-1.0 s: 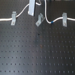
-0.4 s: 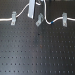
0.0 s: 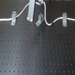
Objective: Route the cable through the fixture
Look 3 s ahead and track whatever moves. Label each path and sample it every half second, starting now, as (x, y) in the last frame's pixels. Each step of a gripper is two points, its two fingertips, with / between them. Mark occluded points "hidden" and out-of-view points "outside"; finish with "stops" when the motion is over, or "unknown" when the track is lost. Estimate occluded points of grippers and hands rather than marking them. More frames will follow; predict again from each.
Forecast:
white cable: (39, 14) (39, 14) (39, 15) (40, 16) (39, 16) (39, 16) (38, 16)
robot gripper: (42, 4)/(41, 3) (40, 8)/(40, 7) (40, 11)/(41, 10) (40, 13)/(41, 12) (39, 14)/(40, 12) (38, 15)/(39, 13) (37, 15)/(38, 14)

